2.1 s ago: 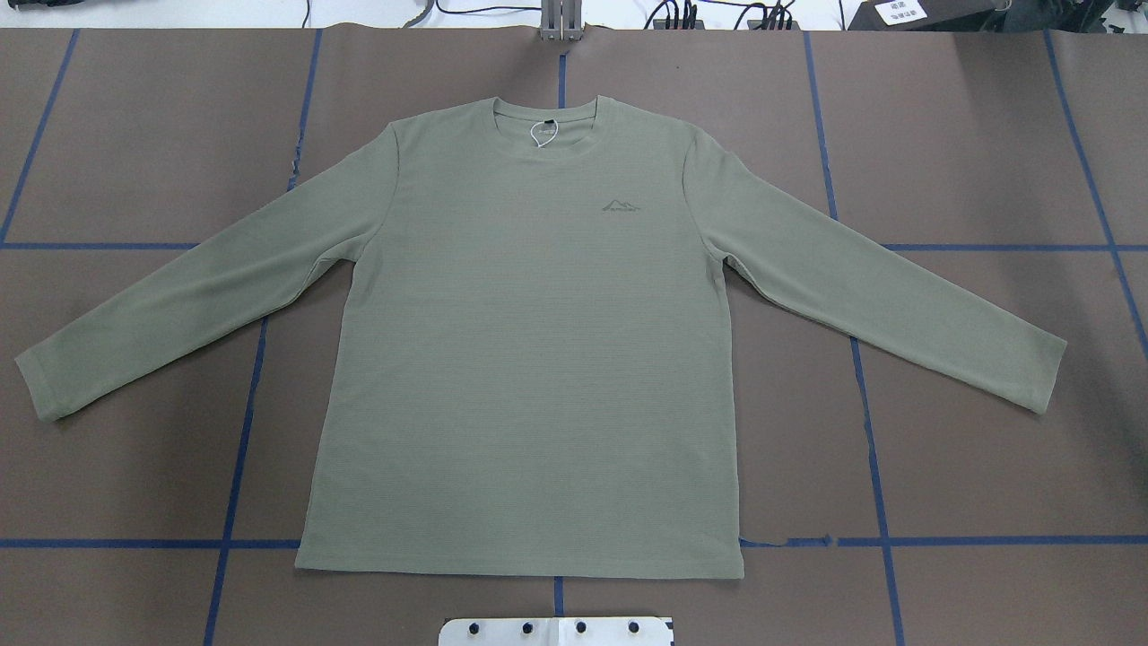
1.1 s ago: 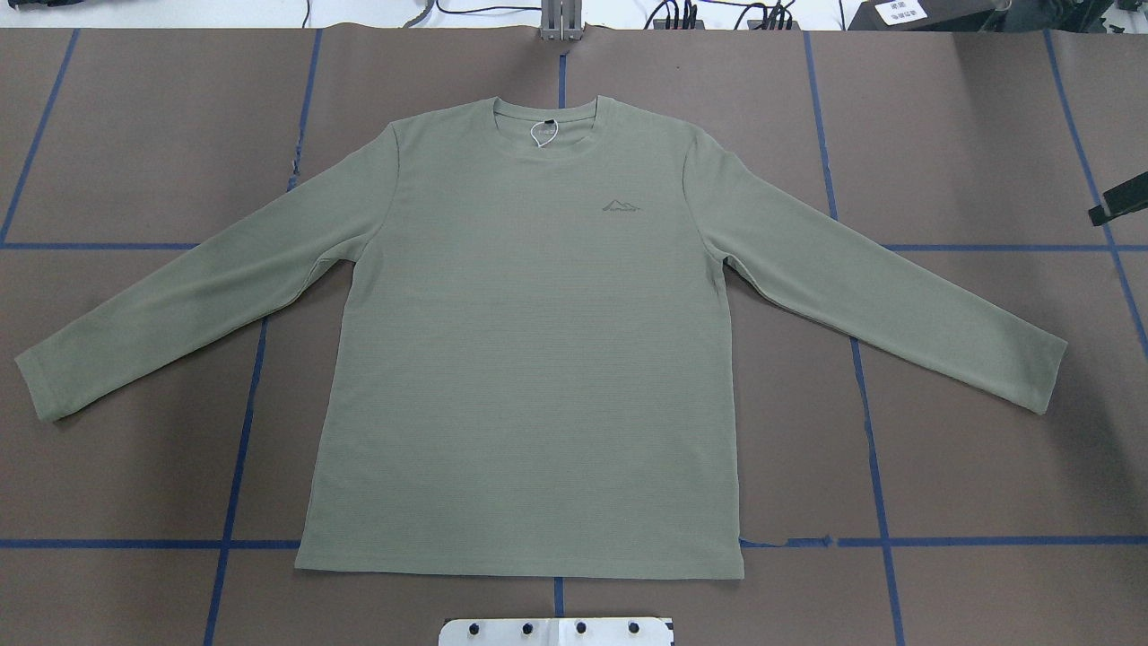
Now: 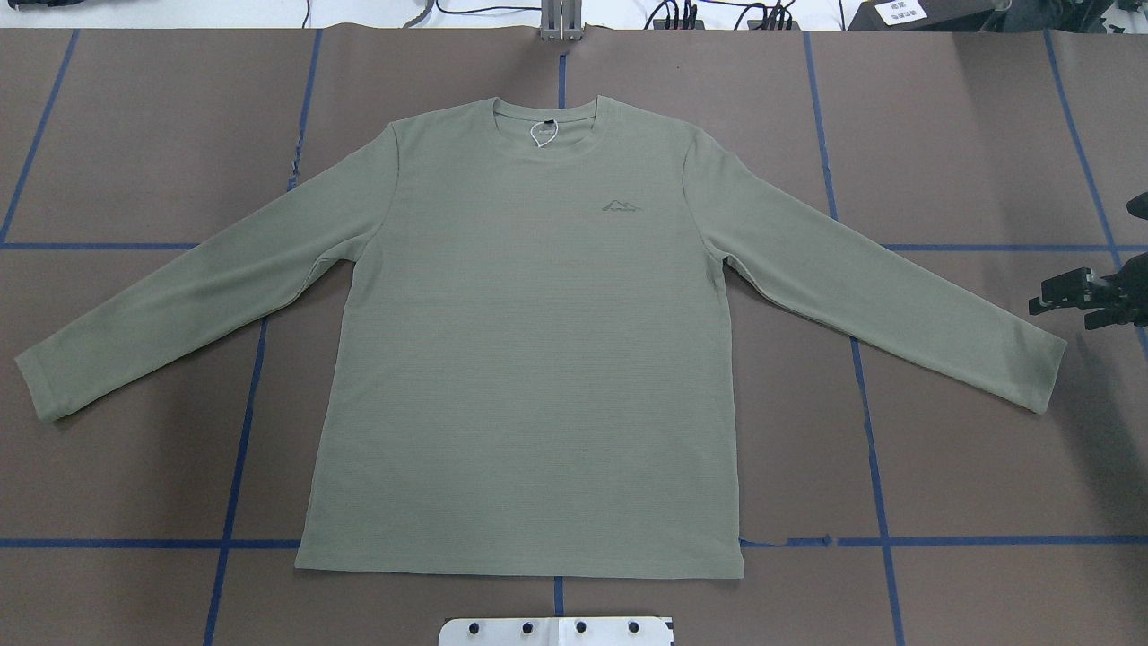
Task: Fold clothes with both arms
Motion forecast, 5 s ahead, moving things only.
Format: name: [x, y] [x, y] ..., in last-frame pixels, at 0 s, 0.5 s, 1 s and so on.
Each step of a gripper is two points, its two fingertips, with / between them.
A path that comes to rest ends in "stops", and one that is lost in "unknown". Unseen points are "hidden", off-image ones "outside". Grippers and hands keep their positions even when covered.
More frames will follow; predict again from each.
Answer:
green long-sleeve shirt: [536, 334] [536, 334] [536, 334] [536, 334] [535, 333] [525, 332] [512, 332] [506, 333] [500, 335] stops
robot's right gripper: [1032, 309]/[1084, 322] [1041, 331]/[1087, 343] [1053, 341]/[1069, 345] [1049, 341]/[1049, 341] [1011, 316]/[1011, 316] [858, 222]/[858, 222] [697, 136]/[697, 136] [563, 82]/[563, 82] [478, 93]/[479, 93] [412, 118]/[412, 119] [390, 134]/[391, 134]

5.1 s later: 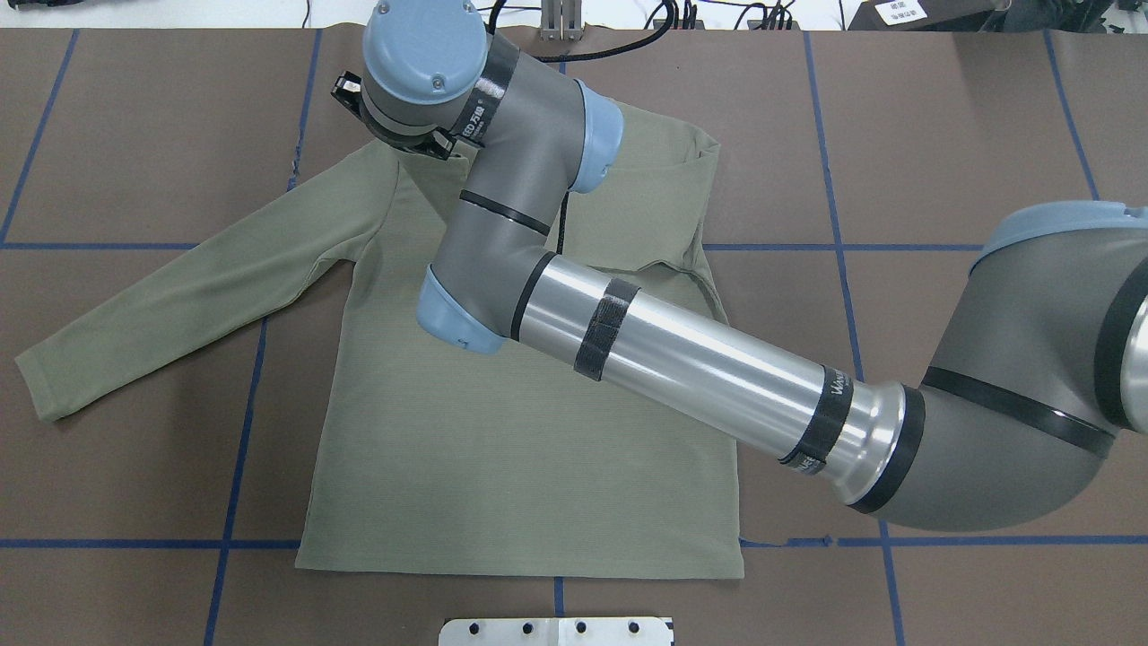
robot's left gripper: outside outside outside outside/[12, 188] outside/[35, 258] outside/[46, 324] outside/[43, 342] [4, 351]/[55, 346] [16, 357]/[58, 353] [25, 358]/[55, 355] [44, 353]/[53, 353]
robot's right gripper: [388, 135]/[388, 135] [387, 139]/[389, 140] [325, 94]/[384, 132] [463, 71]/[523, 121] [599, 78]/[653, 125] [620, 86]/[674, 134] [624, 89]/[678, 137] stops

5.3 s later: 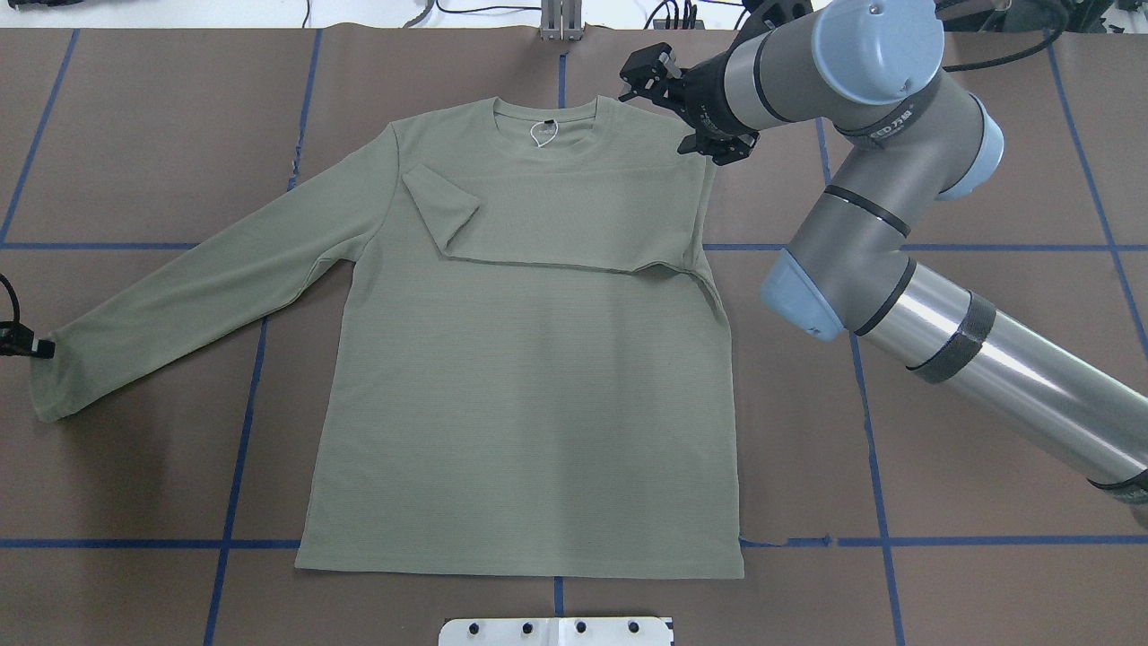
green long-sleeve shirt: [493, 336] [501, 336] [514, 338] [528, 342] stops
robot's left gripper: [52, 349]/[54, 349] [104, 308]/[106, 308] [246, 212]/[248, 211] [483, 160]/[486, 159] [636, 140]/[638, 138] [682, 131]/[685, 130] [693, 158]/[696, 156] [687, 152]/[703, 142] [658, 173]/[707, 141] [612, 195]/[658, 163] [564, 215]/[609, 184]
robot's right gripper: [625, 96]/[679, 144] [668, 87]/[720, 135] [773, 97]/[827, 136] [838, 94]/[891, 135] [871, 101]/[924, 140] [878, 96]/[932, 134] [877, 91]/[931, 130] [871, 100]/[925, 138] [768, 191]/[821, 230] [722, 323]/[775, 361] [690, 419]/[742, 458]

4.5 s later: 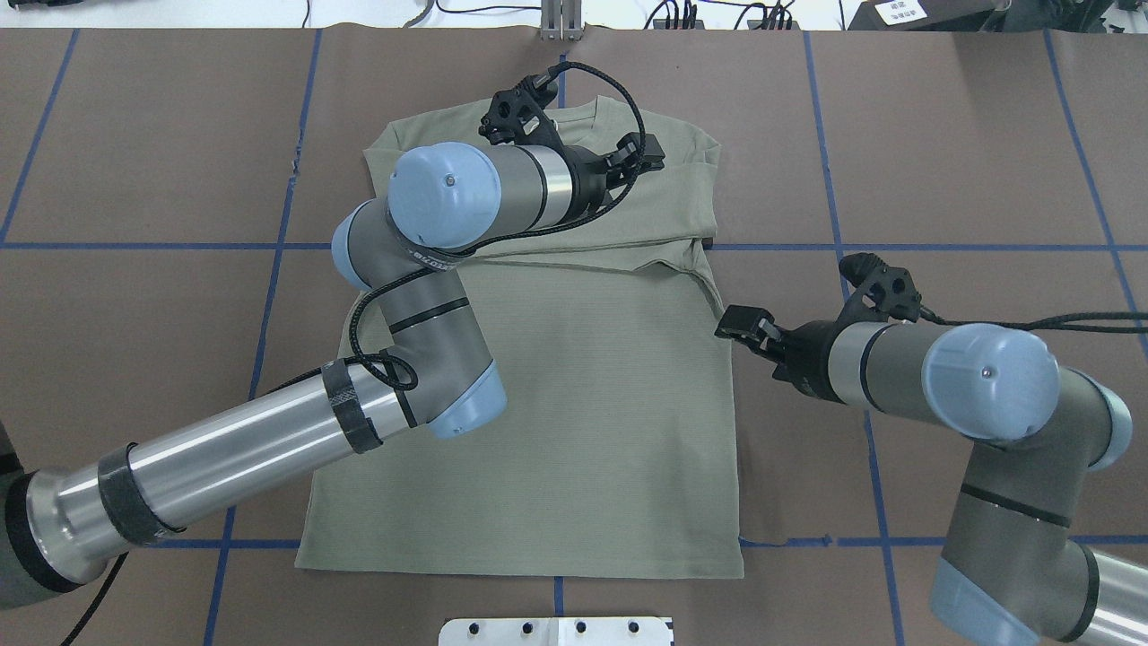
robot's left gripper: [611, 194]/[657, 163] [561, 217]/[605, 186] [523, 242]/[567, 210] [519, 247]/[565, 214] [519, 249]/[566, 216] [518, 249]/[565, 216] [485, 283]/[530, 244] [402, 423]/[456, 391] [333, 531]/[392, 497] [291, 548]/[350, 516] [292, 562]/[344, 533]
robot's right gripper: [720, 327]/[773, 365] [688, 424]/[741, 463] [683, 512]/[733, 554] [696, 543]/[745, 585] [708, 552]/[752, 590] [724, 567]/[730, 571] stops

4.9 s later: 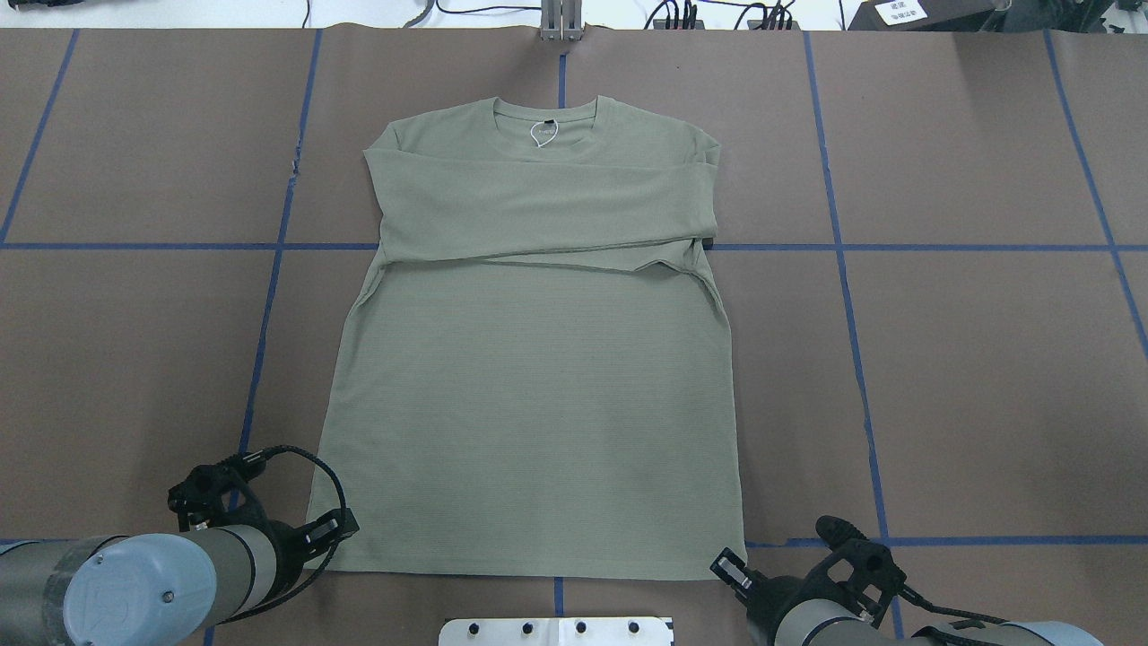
green long-sleeve shirt: [536, 346] [536, 346] [538, 347] [544, 354] [555, 374] [556, 370] [554, 340] [553, 297] [554, 264] [550, 250] [545, 241]
robot's left gripper: [291, 561]/[345, 531] [285, 567]/[332, 542] [308, 568]/[317, 563] [333, 586]/[335, 585] [350, 617]/[352, 616] [355, 597]/[356, 597] [359, 479]/[361, 478] [351, 319]/[352, 319] [342, 233]/[343, 233] [337, 187]/[338, 187] [339, 167]/[340, 167]
robot's right gripper: [730, 570]/[732, 571] [729, 570]/[730, 571] [729, 569]/[730, 570] [744, 571]/[745, 573] [780, 594]/[782, 595] [779, 581]/[781, 582] [737, 445]/[738, 446] [740, 312]/[742, 313] [758, 222]/[759, 223] [737, 176]/[739, 177] [723, 151]/[724, 152]

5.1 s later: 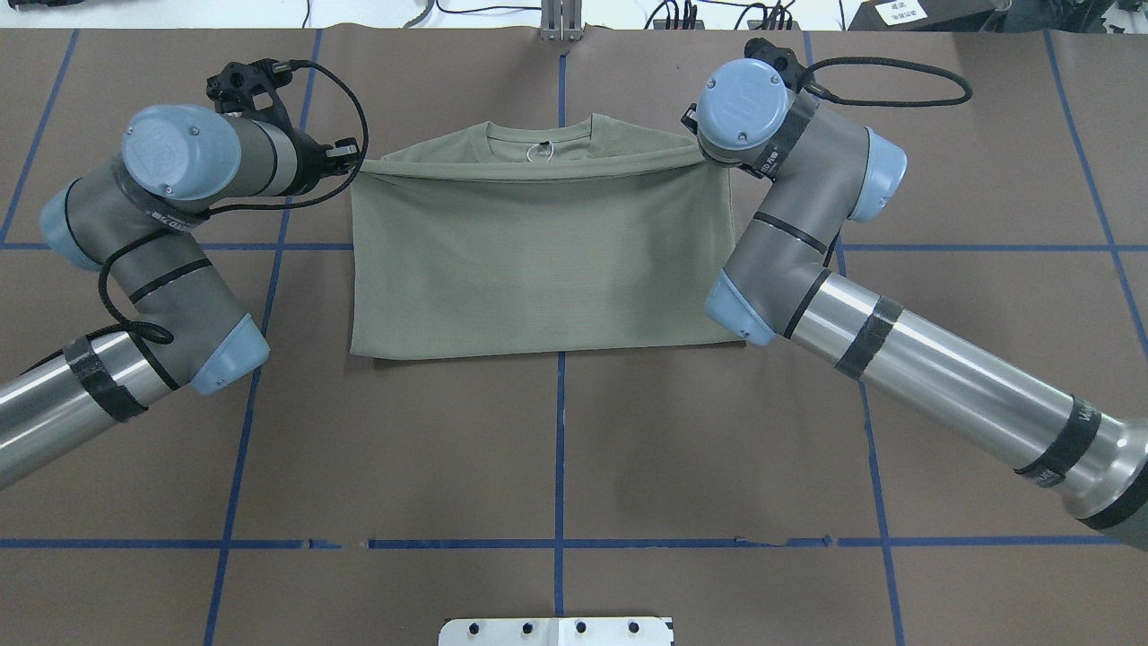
green long-sleeve shirt: [545, 240] [546, 240] [547, 240] [547, 240] [547, 240] [547, 240] [547, 240] [547, 240] [549, 240] [597, 299] [644, 371]
robot's left gripper: [341, 166]/[342, 166] [349, 163]/[350, 163] [345, 166]/[357, 162] [332, 156]/[363, 146] [329, 149]/[360, 138] [327, 150]/[358, 139] [326, 150]/[357, 140] [327, 151]/[358, 140] [331, 148]/[362, 138] [372, 175]/[403, 161] [383, 255]/[427, 233]
robot's right gripper: [722, 151]/[723, 152] [721, 154]/[723, 155] [712, 147]/[722, 154] [689, 114]/[735, 150] [702, 188]/[749, 229] [719, 273]/[764, 316] [725, 297]/[761, 332] [735, 319]/[743, 327] [742, 330]/[743, 331] [781, 440]/[781, 441] [798, 625]/[800, 626]

